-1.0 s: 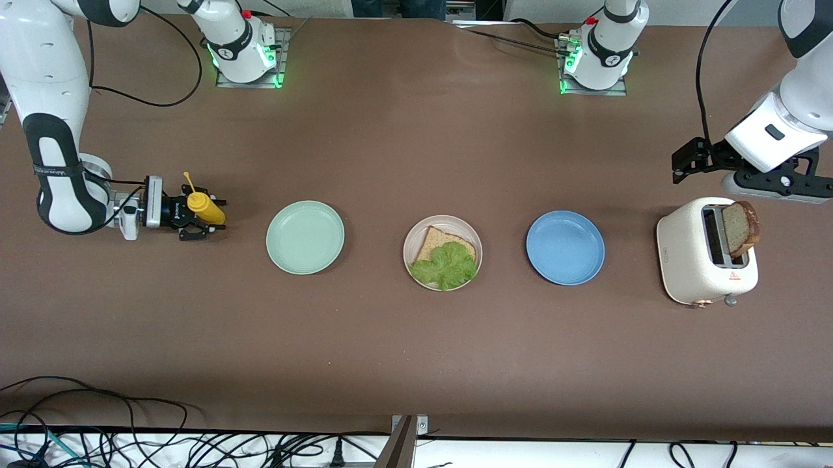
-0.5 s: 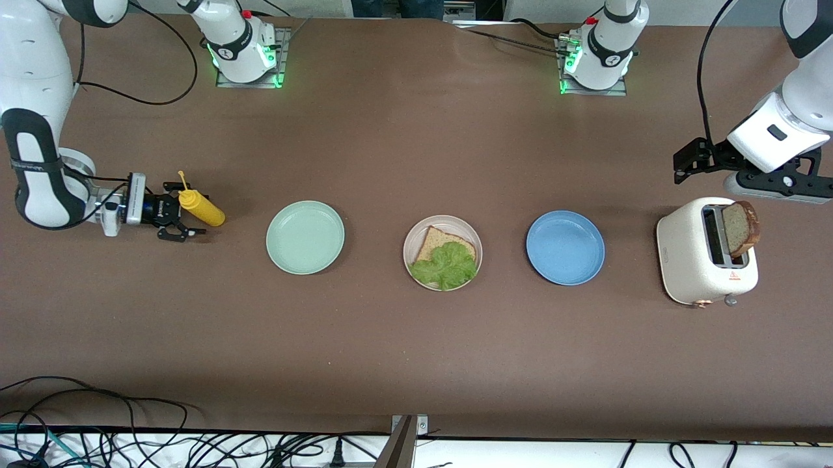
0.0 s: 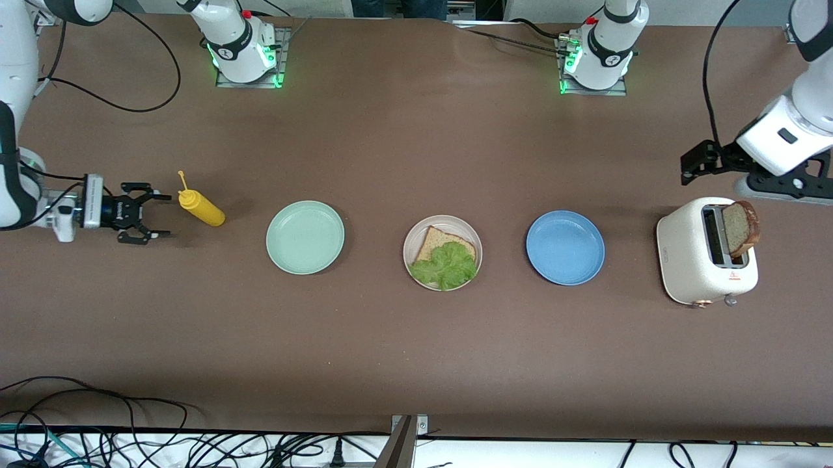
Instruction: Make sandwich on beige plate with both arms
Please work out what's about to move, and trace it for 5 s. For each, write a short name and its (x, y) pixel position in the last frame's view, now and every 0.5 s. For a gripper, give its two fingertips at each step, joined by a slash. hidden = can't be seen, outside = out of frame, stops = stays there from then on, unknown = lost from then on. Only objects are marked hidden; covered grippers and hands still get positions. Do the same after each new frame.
toasted bread slice: (737, 229) (737, 229) (737, 229) (739, 228) (743, 226) (747, 220) (702, 212) (587, 209) (499, 214) (449, 233) (440, 246)
robot's left gripper: (684, 180)/(737, 186) (729, 201)/(776, 201) (740, 225)/(785, 226) (724, 227)/(760, 228) (737, 225)/(743, 226) (761, 210)/(765, 210) (725, 203)/(730, 204) (602, 189)/(606, 190) (502, 203)/(506, 204) (448, 231)/(451, 231) (444, 237)/(447, 238)
robot's right gripper: (171, 231)/(172, 198) (117, 248)/(119, 209) (82, 250)/(98, 214) (45, 227)/(80, 211) (40, 229)/(86, 215) (57, 226)/(106, 215) (67, 211)/(118, 206) (73, 195)/(123, 193) (73, 191)/(123, 189) (67, 186)/(117, 185) (74, 198)/(124, 197)

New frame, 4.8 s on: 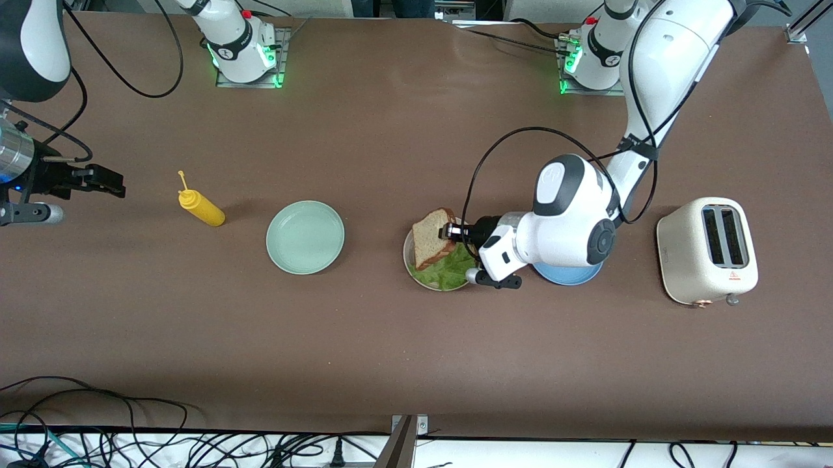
toasted bread slice: (433, 238) (452, 259) (460, 263) (466, 264) (450, 251) stops
robot's left gripper: (440, 231)/(443, 232) (462, 254)/(464, 254) (471, 259)/(472, 259) (478, 262)/(479, 262) (459, 249)/(461, 250) (457, 242)/(462, 247) (473, 247)/(485, 259) (518, 239)/(542, 254) (588, 210)/(630, 227) (667, 189)/(719, 198) (677, 169)/(729, 174)
robot's right gripper: (70, 195)/(120, 193) (75, 199)/(124, 197) (81, 200)/(129, 198) stops

